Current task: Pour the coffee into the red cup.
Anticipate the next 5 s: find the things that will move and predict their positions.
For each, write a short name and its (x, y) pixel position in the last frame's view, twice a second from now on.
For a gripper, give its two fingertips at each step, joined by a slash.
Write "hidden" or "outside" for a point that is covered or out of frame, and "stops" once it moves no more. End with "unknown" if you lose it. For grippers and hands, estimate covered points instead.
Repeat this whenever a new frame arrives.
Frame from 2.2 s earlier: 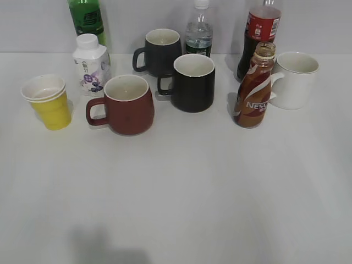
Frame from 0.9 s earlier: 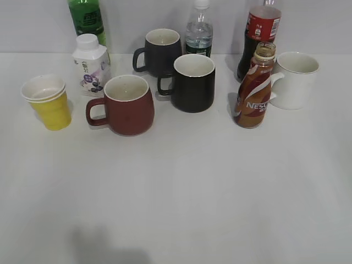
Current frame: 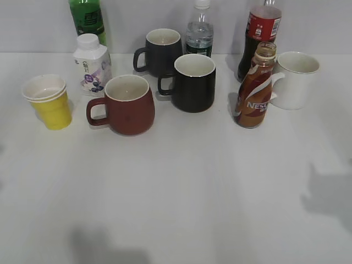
red mug: (126, 105) (126, 105) (126, 105) (126, 105) (126, 105) (125, 105) (125, 106) (126, 107) (128, 108) (130, 113) (141, 120)
yellow paper cup: (49, 102) (49, 102) (49, 102) (49, 102) (49, 102) (49, 102) (49, 101) (51, 97) (54, 93) stops
robot's left gripper: outside outside/(12, 89) (50, 120)/(64, 122) (76, 111)/(89, 115) (81, 110)/(94, 112) (81, 112)/(93, 114) (86, 107)/(98, 110) (95, 100)/(106, 103) (104, 98)/(107, 99) (102, 101)/(105, 102) (117, 106)/(120, 108)
robot's right gripper: outside outside (323, 67)/outside (307, 54)/(340, 50) (305, 51)/(336, 47) (305, 51)/(336, 47) (305, 51)/(336, 47) (305, 51)/(336, 47) (287, 62)/(317, 53) (250, 106)/(280, 96) (235, 110)/(262, 101)

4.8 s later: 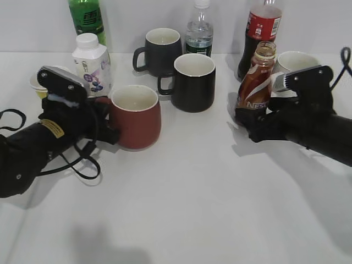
red mug: (133, 117) (152, 124) (158, 126) (164, 127) (168, 127) (171, 124) (176, 124) (179, 128) (180, 129) stops
brown Nescafe coffee bottle: (255, 87) (253, 86) (241, 71) (229, 55) (218, 47) (216, 58) (216, 61) (217, 59) (216, 59) stops
robot's left gripper: (109, 103)/(112, 104) (128, 106)/(131, 107) (142, 104)/(145, 105) (146, 105)/(149, 107) (145, 104)/(148, 106) (148, 99)/(151, 101) (153, 98)/(156, 100) (156, 100)/(159, 102) (159, 102)/(162, 104) stops
robot's right gripper: (239, 114)/(267, 105) (232, 98)/(257, 90) (228, 106)/(249, 98) (221, 79)/(240, 61) (200, 74)/(208, 45) (210, 78)/(211, 48) (214, 77)/(211, 47) (218, 70)/(213, 41) (219, 70)/(212, 41) (220, 65)/(213, 37) (218, 59)/(210, 31)

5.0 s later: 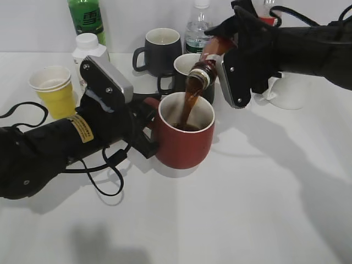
red mug: (181, 130) (181, 131) (181, 131) (181, 132) (180, 131) (156, 109) (125, 94) (114, 95) (125, 101) (127, 105) (127, 108)
brown Nescafe coffee bottle: (215, 58) (212, 56) (212, 52) (212, 50) (215, 43) (218, 33) (226, 28) (241, 51) (253, 63) (253, 68) (255, 74)
robot's left gripper: (160, 101)/(163, 104) (160, 102)/(163, 104) (160, 102)/(163, 105) (160, 103)/(163, 105) (160, 102)/(162, 104) (127, 91)/(130, 92) (94, 80)/(98, 81) (83, 91)/(86, 92) (98, 93)/(101, 94) (100, 98)/(104, 98) (96, 99)/(103, 101)
robot's right gripper: (218, 60)/(210, 32) (217, 55)/(209, 27) (216, 50)/(208, 21) (217, 48)/(210, 19) (218, 53)/(216, 22) (209, 54)/(221, 25) (198, 37)/(220, 24) (217, 77)/(240, 69) (229, 80)/(252, 74) (230, 88)/(253, 82) (231, 94)/(254, 87)

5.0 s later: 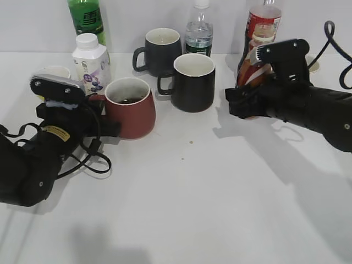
brown Nescafe coffee bottle: (255, 74) (257, 77) (255, 88) (253, 89) stops
robot's left gripper: (97, 99)/(103, 100) (92, 101)/(104, 105) (90, 107)/(103, 111) (73, 96)/(87, 100) (62, 114)/(76, 117) (41, 143)/(53, 151) outside stops
robot's right gripper: (231, 93)/(254, 87) (233, 96)/(256, 90) (232, 106)/(254, 100) (233, 110)/(261, 103) (253, 126)/(283, 119) (312, 152)/(349, 143) outside stops

